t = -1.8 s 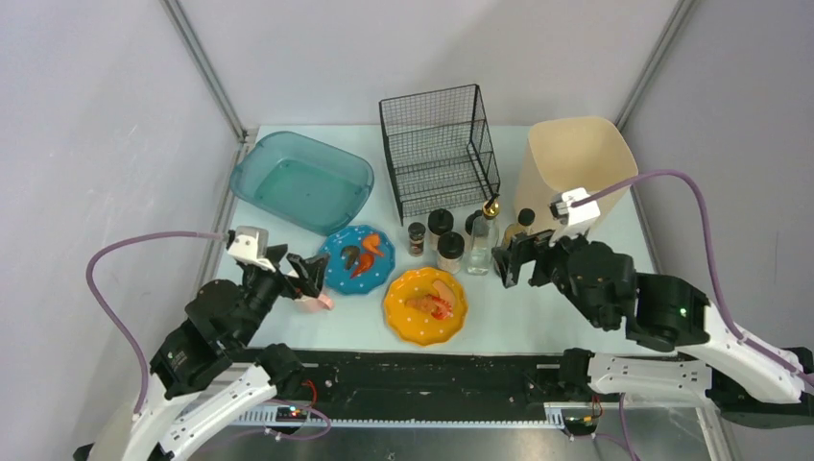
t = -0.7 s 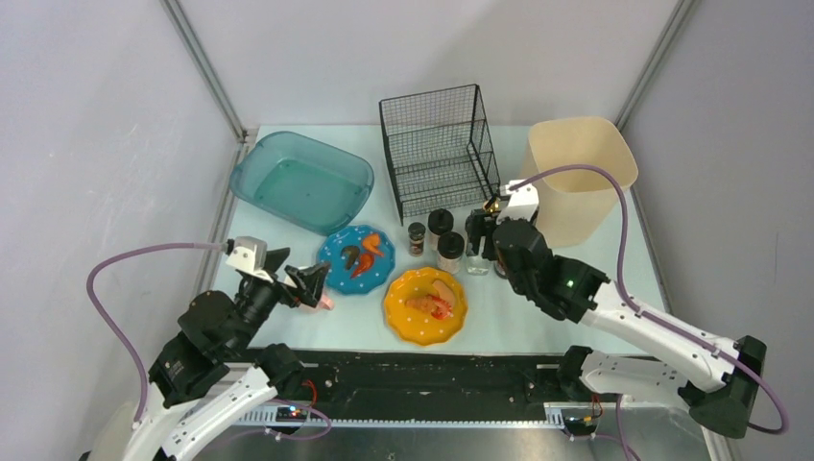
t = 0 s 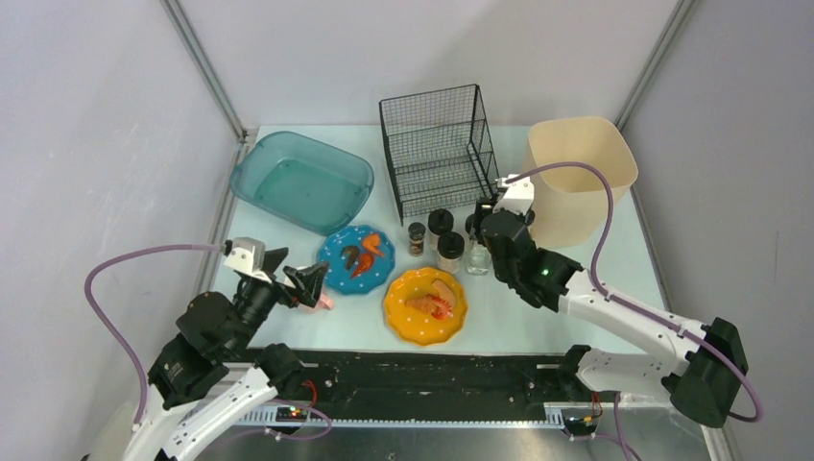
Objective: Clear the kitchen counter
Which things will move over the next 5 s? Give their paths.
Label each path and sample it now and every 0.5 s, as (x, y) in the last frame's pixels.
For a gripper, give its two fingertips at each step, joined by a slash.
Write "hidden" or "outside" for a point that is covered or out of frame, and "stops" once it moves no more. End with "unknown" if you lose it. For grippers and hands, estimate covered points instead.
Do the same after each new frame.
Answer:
clear glass bottle with gold spout: (482, 242) (480, 243) (480, 244) (480, 219) (481, 192) (481, 156) (476, 111) (469, 88) (465, 81) (460, 74) (459, 97)
robot's right gripper: (479, 212)/(502, 213) (482, 209)/(496, 209) (474, 212)/(489, 209) (478, 187)/(495, 184) (480, 141)/(499, 137) (481, 95)/(499, 91) (470, 50)/(486, 46) (449, 15)/(463, 11) (447, 13)/(460, 10) (454, 19)/(466, 17) (453, 50)/(464, 48)

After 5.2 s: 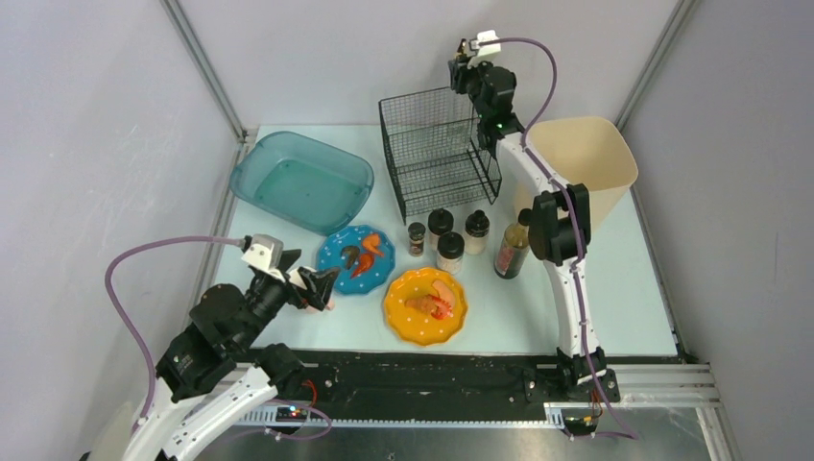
sauce bottle with red label: (514, 246) (514, 246) (514, 246) (514, 246) (514, 246) (514, 246) (514, 246) (513, 246) (513, 246) (509, 231) (501, 201)
robot's right gripper: (451, 60)/(462, 58) (455, 75)/(465, 73) (452, 62)/(479, 57) (462, 60)/(500, 51) (483, 149)/(526, 141) (518, 204)/(562, 204) (508, 233)/(547, 233) (507, 223)/(538, 224) (512, 222)/(532, 222) (516, 225)/(529, 225) (503, 205)/(517, 201)

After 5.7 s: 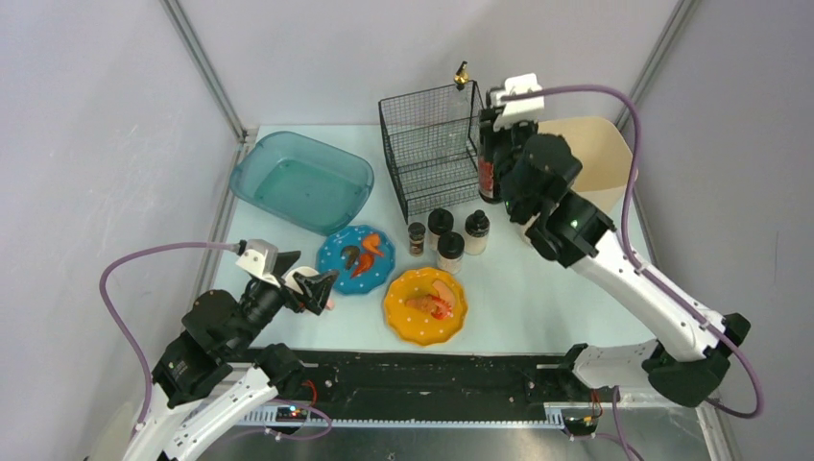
sauce bottle with red label: (491, 160) (456, 105) (424, 87) (414, 81) (417, 103) (412, 126) stops
robot's right gripper: (487, 111)/(503, 107) (454, 59)/(469, 57) (414, 46)/(427, 43) (414, 40)/(426, 38) (412, 68)/(423, 66) (402, 99)/(412, 96) (403, 102)/(424, 97) (409, 89)/(442, 82) (447, 141)/(483, 136) (464, 208)/(502, 205) (446, 228)/(485, 223)

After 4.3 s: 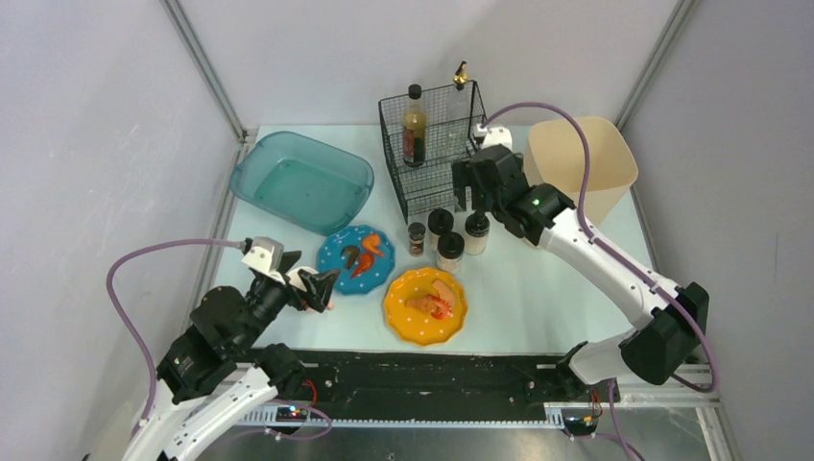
spice jar with flat black lid: (449, 252) (449, 252) (449, 252) (449, 252) (449, 252) (448, 252) (450, 225) (453, 193) (440, 156) (425, 135) (417, 151)
robot's right gripper: (461, 194)/(499, 189) (457, 217)/(495, 214) (438, 242)/(475, 236) (435, 251)/(471, 248) (436, 248)/(467, 246) (439, 247)/(463, 245) (446, 241)/(472, 237) (447, 185)/(476, 180) (437, 137)/(464, 133) (418, 130)/(442, 126) (408, 139)/(431, 135)

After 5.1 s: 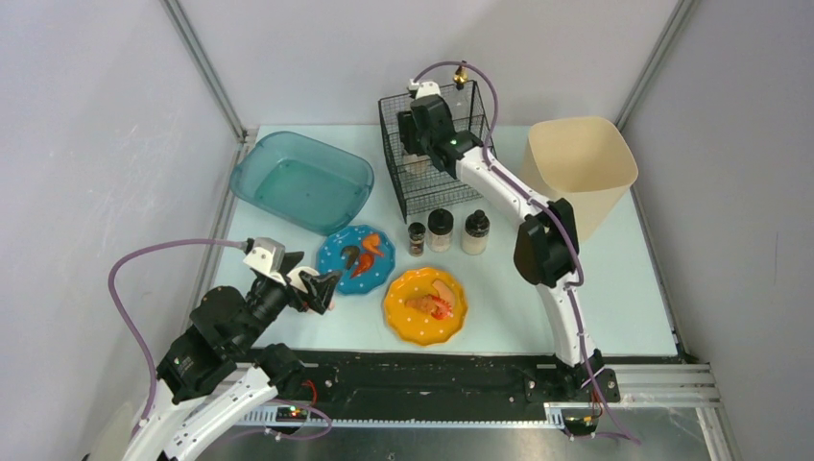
shaker jar with black knob lid: (476, 233) (476, 233) (476, 233) (476, 233) (476, 233) (476, 233) (476, 233) (476, 233) (476, 231) (478, 209) (469, 150)
robot's right gripper: (407, 141)/(429, 137) (405, 151)/(427, 147) (404, 154)/(426, 150) (399, 156)/(428, 149) (426, 146)/(461, 143) (463, 204)/(497, 204) (472, 205)/(499, 206) (471, 211)/(488, 212) (476, 212)/(484, 212) (480, 191)/(489, 191) (472, 116)/(483, 116)

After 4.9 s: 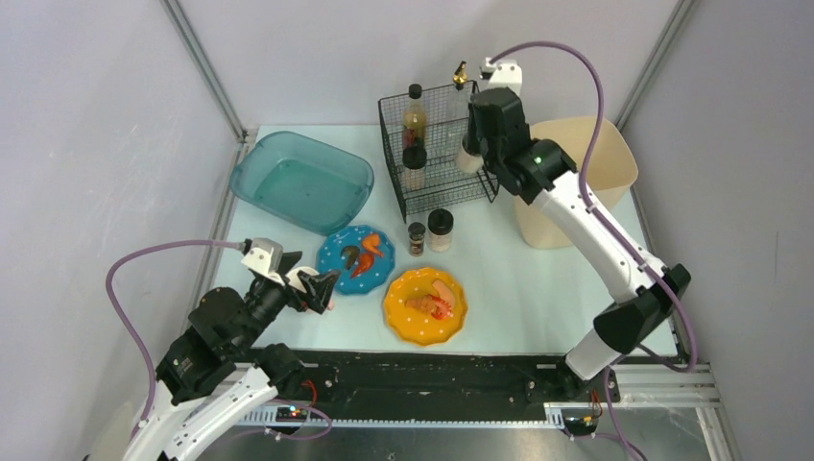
shaker jar with black knob lid: (471, 152) (460, 143) (449, 124) (449, 136) (450, 157) stops
robot's right gripper: (477, 126)/(487, 126) (459, 118)/(469, 117) (451, 101)/(461, 100) (452, 110)/(461, 110) (452, 134)/(460, 134) (447, 138)/(471, 141) (444, 132)/(477, 134) (432, 204)/(460, 200) (431, 211)/(453, 208) (439, 210)/(443, 210) (428, 212)/(456, 210)

